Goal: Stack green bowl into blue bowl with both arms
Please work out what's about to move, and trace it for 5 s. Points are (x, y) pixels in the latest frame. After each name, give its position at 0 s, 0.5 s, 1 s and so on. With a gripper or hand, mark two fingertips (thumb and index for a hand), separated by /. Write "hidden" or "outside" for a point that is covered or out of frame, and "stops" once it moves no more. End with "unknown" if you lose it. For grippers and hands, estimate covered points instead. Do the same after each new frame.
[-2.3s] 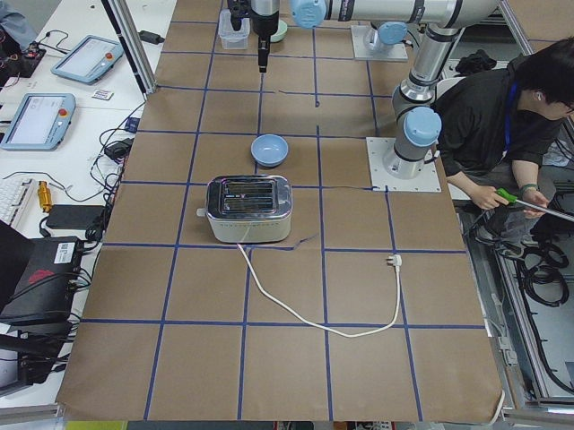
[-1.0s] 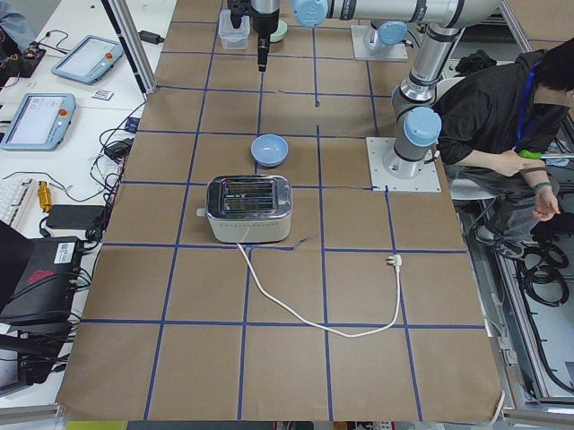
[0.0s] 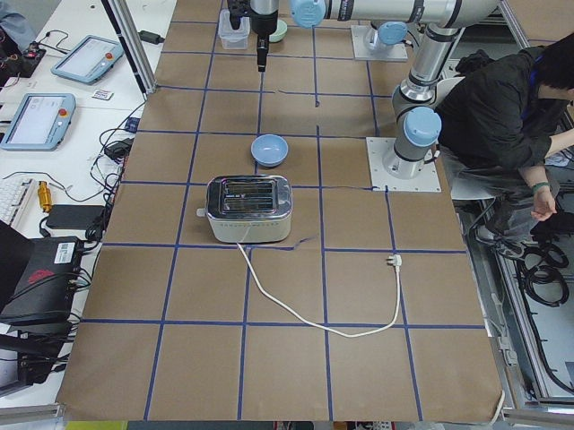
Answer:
blue bowl: (269, 150) (269, 150) (269, 150) (269, 150) (269, 150) (269, 150) (269, 150) (269, 150) (269, 150) (271, 148) (271, 131)
green-handled reacher stick: hidden hidden hidden (555, 138) (546, 129) (539, 106) (531, 78) (532, 58) (532, 39) (533, 32) (533, 32)
human hand (person's right) on the left: outside outside outside (537, 152)/(547, 155) (520, 161)/(530, 170) (517, 141)/(526, 147) (521, 108)/(528, 105) (524, 79)/(533, 76) (528, 50)/(537, 47) (529, 39)/(539, 36) (529, 39)/(539, 37)
human hand (person's left) on the right: (554, 211)/(545, 219) (537, 201)/(527, 209) (519, 191)/(509, 199) (514, 173)/(506, 182) (528, 141)/(528, 153) (531, 107)/(535, 116) (529, 70)/(536, 76) (527, 55)/(534, 57) (525, 40)/(531, 39) (523, 34)/(530, 31) (523, 35)/(530, 31)
robot's left gripper: (263, 74)/(264, 57) (264, 74)/(265, 57) (264, 74)/(265, 57) (264, 75)/(265, 58) (265, 103)/(267, 86) (268, 149)/(269, 131) (270, 159)/(271, 141) (269, 166)/(270, 148) (274, 172)/(274, 160) (274, 165)/(274, 164) (269, 148)/(269, 146)
robot's right gripper: outside outside outside outside outside outside (265, 9)/outside (270, 22)/(272, 12) (273, 27)/(275, 17) (272, 31)/(274, 22) (272, 33)/(273, 26)

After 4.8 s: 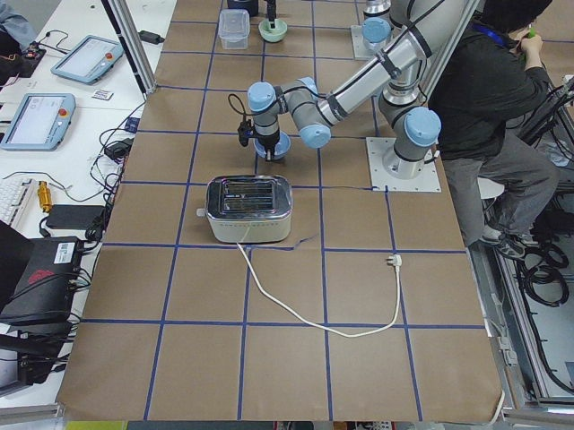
blue bowl: (272, 145) (270, 115) (270, 91) (274, 82) stops
green bowl: (273, 30) (273, 30) (272, 27) (270, 19) hidden hidden hidden hidden hidden (271, 69) (273, 73)
green-handled reacher stick: (533, 31) (533, 32) (533, 33) (533, 32) (541, 37) (551, 42) (561, 48) (563, 55) (564, 62) (565, 67) hidden
human hand (person's right) on the left: (529, 39)/(539, 36) (529, 40)/(539, 37) (529, 40)/(539, 38) (529, 40)/(540, 37) (533, 46)/(543, 44) (538, 53)/(548, 54) (543, 60)/(552, 63) (546, 62)/(554, 66) (548, 64)/(556, 68) (553, 62)/(559, 66) (561, 54)/(565, 57)
human hand (person's left) on the right: (523, 34)/(530, 30) (523, 36)/(530, 33) (523, 37)/(530, 34) (523, 36)/(530, 32) (527, 43)/(535, 39) (531, 51)/(541, 47) (536, 60)/(547, 55) (529, 65)/(537, 64) (520, 71)/(527, 73) (515, 74)/(520, 79) outside
robot's left gripper: (273, 160)/(273, 159) (269, 130)/(269, 129) (276, 99)/(276, 98) (282, 92)/(281, 92) (280, 97)/(279, 96) (274, 98)/(272, 91) (264, 99)/(263, 87) (273, 97)/(274, 83) (273, 92)/(275, 78) (263, 74)/(265, 61) (263, 75)/(265, 61)
robot's right gripper: (272, 32)/(273, 24) (272, 34)/(273, 30) (271, 27)/(271, 27) (269, 19)/(269, 19) (267, 10)/(267, 9) (265, 10)/(265, 10) (261, 19)/(261, 19) (266, 37)/(267, 36) (271, 58)/(271, 58) (273, 68)/(273, 67) (276, 70)/(276, 69)

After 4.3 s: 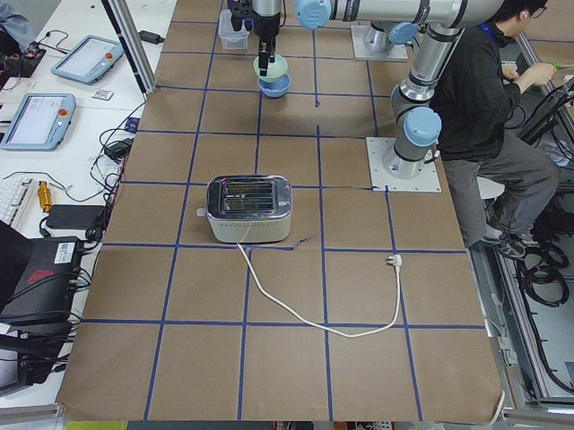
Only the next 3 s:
green-handled reacher stick: (565, 67) hidden hidden hidden (561, 55) (550, 78) (539, 101)
human hand (person's right) on the left: (550, 64)/(557, 69) (558, 57)/(563, 60) (566, 49)/(569, 52) (566, 45)/(572, 47) (554, 73)/(564, 77) (542, 122)/(551, 129) (531, 172)/(539, 182)
human hand (person's left) on the right: (515, 74)/(520, 79) outside outside outside (513, 93)/(516, 100) (516, 128)/(518, 137) (519, 163)/(519, 175)
robot's right gripper: (272, 67)/(272, 66) (275, 70)/(275, 69) (273, 70)/(274, 64) (256, 42)/(259, 31) (261, 9)/outside outside outside

